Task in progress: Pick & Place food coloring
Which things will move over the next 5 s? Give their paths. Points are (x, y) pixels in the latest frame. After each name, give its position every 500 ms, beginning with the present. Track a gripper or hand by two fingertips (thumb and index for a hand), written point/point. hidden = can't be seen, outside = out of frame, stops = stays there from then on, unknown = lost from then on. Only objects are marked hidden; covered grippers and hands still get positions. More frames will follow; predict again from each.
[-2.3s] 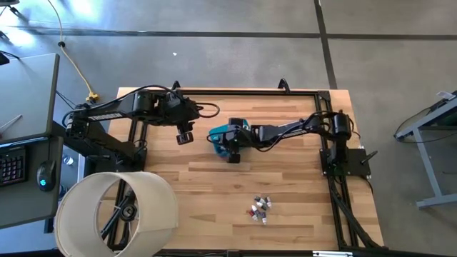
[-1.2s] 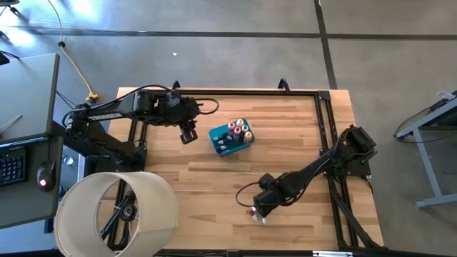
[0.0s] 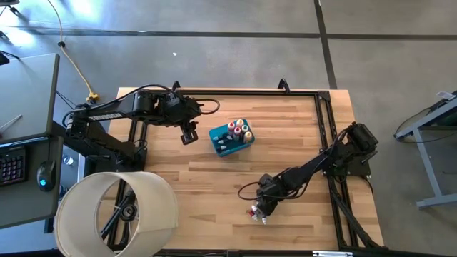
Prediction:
dark food coloring bottle: hidden hidden (232, 154) (229, 150) (226, 146) stops
dark food coloring bottle: hidden hidden (260, 200) (260, 200) (260, 200) hidden hidden hidden hidden hidden (235, 168)
robot's left gripper: (195, 114)/(198, 122) (195, 114)/(198, 122) (195, 114)/(198, 122) (195, 116)/(198, 124) (195, 115)/(198, 123) (197, 115)/(200, 123) (204, 119)/(206, 127) (208, 121)/(210, 129) stops
robot's right gripper: (269, 200)/(273, 196) (269, 199)/(270, 196) (231, 158)/(232, 155) (223, 139)/(224, 136) (221, 144)/(223, 137) (238, 179)/(238, 171) (258, 200)/(260, 192) (256, 200)/(258, 193) (257, 199)/(259, 192) (252, 196)/(253, 193) (239, 181)/(239, 178)

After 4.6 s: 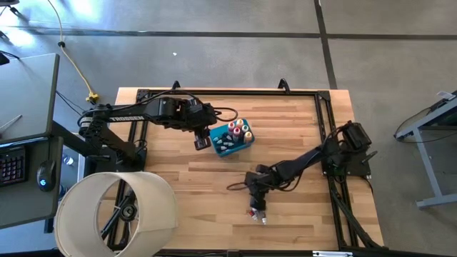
dark food coloring bottle: hidden (235, 168) (225, 141) stops
dark food coloring bottle: hidden (262, 206) (262, 206) (262, 206) hidden (262, 206) (262, 206) (261, 207) (244, 181) (230, 159) (227, 145)
robot's left gripper: (208, 121)/(210, 129) (207, 121)/(210, 129) (203, 122)/(205, 130) (203, 122)/(205, 130) (208, 123)/(210, 131) (231, 172)/(229, 180) (236, 201)/(233, 209) (237, 201)/(235, 209) (237, 201)/(235, 209) (238, 199)/(236, 207) (223, 189)/(223, 197)
robot's right gripper: (250, 194)/(250, 191) (231, 171)/(232, 168) (223, 136)/(224, 133) (222, 165)/(222, 157) (250, 197)/(250, 189) (266, 207)/(268, 199) (261, 208)/(262, 201) (262, 206)/(262, 199) (253, 197)/(253, 195) (227, 156)/(228, 153) (228, 143)/(229, 140)

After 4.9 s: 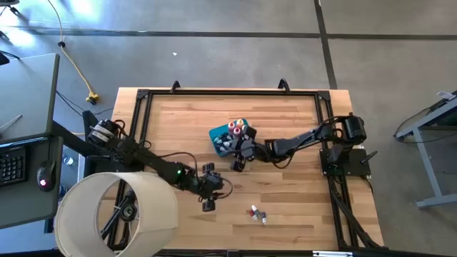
robot's left gripper: (224, 187)/(224, 194) (223, 191)/(223, 199) (229, 191)/(229, 199) (245, 200)/(242, 208) (257, 205)/(253, 213) (252, 211)/(248, 218) (252, 211)/(249, 218) (251, 212)/(248, 219) (253, 210)/(250, 217) (252, 212)/(249, 218) (250, 214)/(249, 216)
robot's right gripper: (227, 147)/(229, 144) (226, 143)/(228, 138) (230, 154)/(232, 147) (265, 177)/(266, 169) (267, 176)/(268, 168) (268, 182)/(269, 175) (269, 205)/(270, 198) (265, 204)/(266, 198) stops

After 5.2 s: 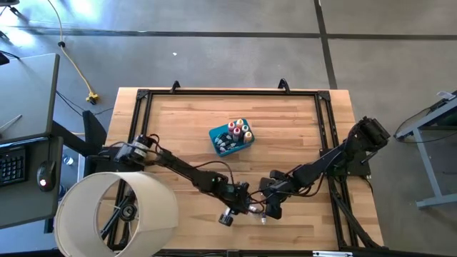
red food coloring bottle: (251, 211) hidden hidden hidden hidden (225, 147) (225, 147) hidden hidden (225, 148) (225, 148)
gray food coloring bottle: (256, 211) (256, 211) (256, 211) (256, 211) (256, 211) hidden hidden hidden (225, 153) (220, 149) (221, 147)
robot's left gripper: (246, 210)/(245, 212) (237, 161)/(236, 163) (227, 141)/(228, 143) (226, 142)/(227, 145) (221, 143)/(223, 150) (222, 150)/(224, 158) (211, 158)/(214, 166) (205, 161)/(208, 169) stops
robot's right gripper: (263, 203)/(264, 197) (263, 203)/(264, 197) (263, 203)/(263, 197) (260, 198)/(261, 192) (256, 193)/(258, 187) (252, 211)/(253, 204) (255, 211)/(256, 204) (252, 204)/(252, 201) (221, 153)/(222, 150) (219, 149)/(221, 143) (248, 210)/(248, 202)

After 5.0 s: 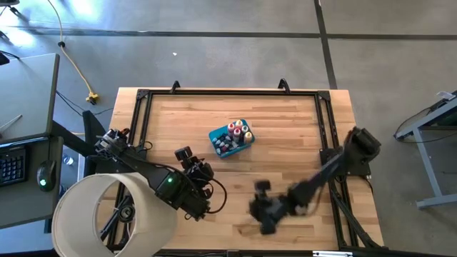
purple food coloring bottle: hidden hidden hidden (249, 198) (232, 164) (222, 144) stops
robot's left gripper: (204, 159)/(207, 167) (203, 161)/(207, 168) (203, 161)/(207, 168) (204, 160)/(207, 168) (203, 160)/(207, 167) (204, 145)/(207, 152) (223, 140)/(223, 148) (198, 132)/(198, 140) (187, 156)/(183, 164) (183, 158)/(180, 166) (182, 160)/(179, 167)
robot's right gripper: (248, 210)/(248, 202) (264, 218)/(264, 211) (264, 214)/(264, 208) (241, 197)/(241, 194) (224, 144)/(225, 140) (221, 142)/(222, 135) (262, 127)/(264, 120) (289, 135)/(290, 129) (291, 141)/(292, 134) (290, 144)/(291, 138) (288, 149)/(289, 142)

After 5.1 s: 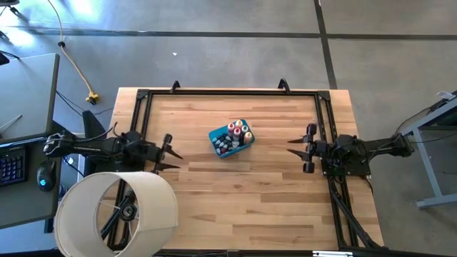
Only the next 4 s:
gloved hand: outside outside outside outside outside outside (6, 208)/(12, 197) (27, 175)/(37, 162) (27, 176)/(37, 164)

